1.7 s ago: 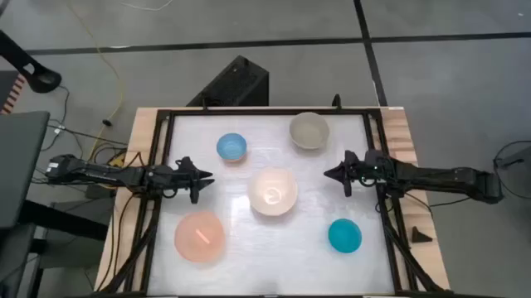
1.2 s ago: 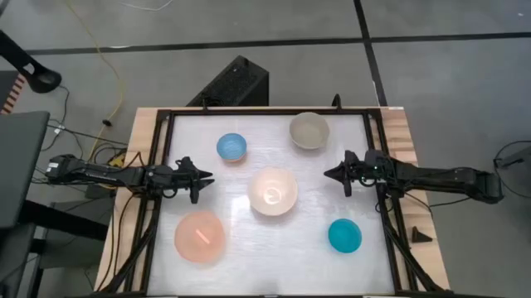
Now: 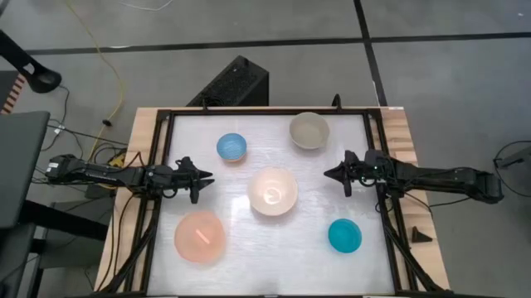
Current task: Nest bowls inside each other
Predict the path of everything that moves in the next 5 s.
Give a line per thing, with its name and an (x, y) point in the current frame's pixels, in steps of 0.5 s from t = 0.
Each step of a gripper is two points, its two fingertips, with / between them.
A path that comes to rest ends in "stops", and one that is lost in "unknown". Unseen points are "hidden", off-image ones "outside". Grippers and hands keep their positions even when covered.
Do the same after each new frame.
peach bowl: (200, 237) (200, 237) (200, 237) (200, 237) (200, 237) (200, 237) (200, 237) (200, 237) (200, 237) (202, 237) (205, 218)
robot's left gripper: (213, 175)/(214, 180) (213, 175)/(214, 180) (213, 175)/(214, 180) (216, 178)/(216, 178) (214, 190)/(215, 191) (192, 189)/(195, 192) (186, 193)/(188, 197) (186, 189)/(189, 193) (187, 181)/(190, 185) stops
robot's right gripper: (323, 174)/(323, 173) (323, 174)/(323, 173) (323, 174)/(323, 173) (317, 151)/(317, 150) (262, 164)/(262, 163) (212, 186)/(212, 184) (195, 202)/(196, 194) (197, 214)/(197, 204) (204, 217)/(205, 206) (210, 219)/(213, 209) (209, 201)/(209, 200)

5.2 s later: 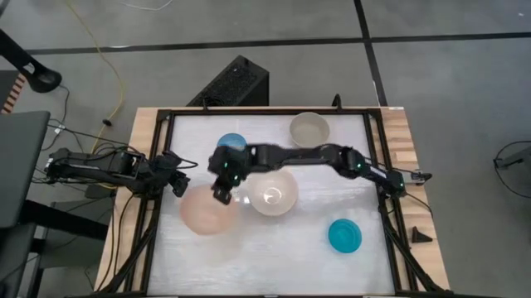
peach bowl: (206, 210) (235, 191) (265, 172) (272, 186) (270, 188) (270, 186) (272, 189) stops
robot's left gripper: (187, 176)/(191, 180) (187, 171)/(191, 175) (206, 171)/(208, 175) (208, 161)/(211, 165) (209, 164)/(211, 167) (209, 165)/(211, 169) (209, 165)/(211, 169) (209, 165)/(211, 169) (210, 168)/(211, 171) stops
robot's right gripper: (213, 188)/(214, 187) (250, 162)/(250, 162) (267, 152)/(267, 152) (278, 170)/(279, 170) (279, 170)/(279, 170) (280, 169)/(280, 168) (284, 171)/(286, 170) (281, 170)/(287, 165) (274, 167)/(277, 163) (274, 176)/(274, 176) (278, 165)/(278, 165)

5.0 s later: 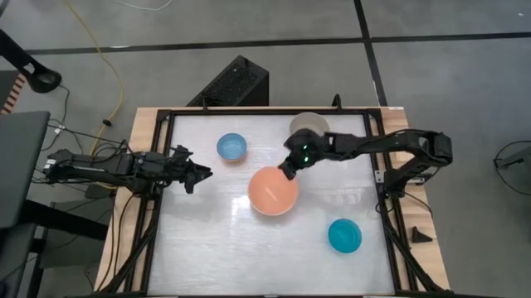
grey bowl: (309, 131) (309, 131) (309, 131) (307, 134) (293, 124) (285, 148) (276, 171) (270, 190) stops
robot's right gripper: (278, 165)/(278, 165) (310, 122)/(313, 121) (322, 120)/(331, 119) (321, 131)/(328, 131) (308, 122)/(308, 122) (289, 164)/(290, 164) (287, 179)/(288, 179) (283, 179)/(291, 177) (281, 174)/(288, 170) (280, 180)/(283, 178) (272, 172)/(275, 170)

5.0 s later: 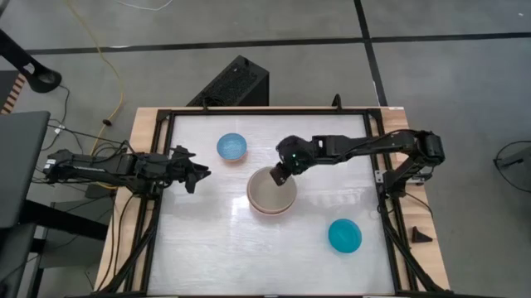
light blue bowl: (231, 147) (231, 147) (231, 147) (231, 147) (234, 140) (254, 159) (264, 182) (266, 187) stops
robot's right gripper: (272, 172)/(275, 170) (247, 142)/(250, 140) (237, 135)/(243, 132) (240, 146)/(246, 142) (243, 140)/(244, 140) (262, 144)/(262, 144) (275, 178)/(276, 177) (280, 179)/(280, 179) (277, 182)/(283, 178) (282, 186)/(288, 181) (281, 194)/(281, 194)

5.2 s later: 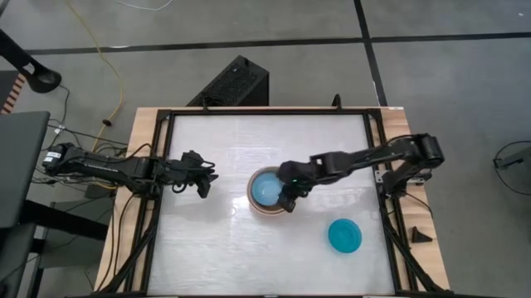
teal bowl: (344, 236) (344, 236) (344, 236) (344, 236) (344, 236) (344, 236) (343, 236) (335, 236) (323, 233) (288, 210) (269, 191)
robot's left gripper: (215, 171)/(218, 175) (215, 171)/(218, 175) (215, 170)/(218, 174) (215, 169)/(218, 174) (215, 169)/(218, 173) (215, 168)/(218, 173) (217, 173)/(219, 178) (221, 176)/(223, 181) (204, 160)/(206, 165) (206, 170)/(208, 173) (207, 172)/(209, 175)
robot's right gripper: (279, 195)/(279, 195) (282, 199)/(282, 199) (269, 178)/(269, 177) (277, 167)/(278, 166) (280, 163)/(280, 163) (321, 205)/(322, 205) (346, 223)/(353, 220) (348, 232)/(356, 229) (334, 234)/(334, 234) (296, 202)/(296, 202) (277, 184)/(278, 184)

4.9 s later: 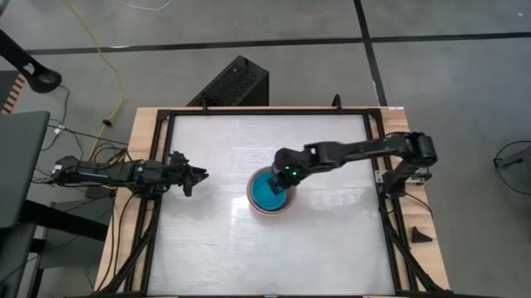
robot's right gripper: (277, 184)/(277, 184) (278, 184)/(280, 184) (280, 185)/(285, 183) (279, 178)/(285, 173) (290, 183)/(291, 177) (310, 167)/(310, 165) (322, 177)/(321, 177) (323, 184)/(323, 182) stops

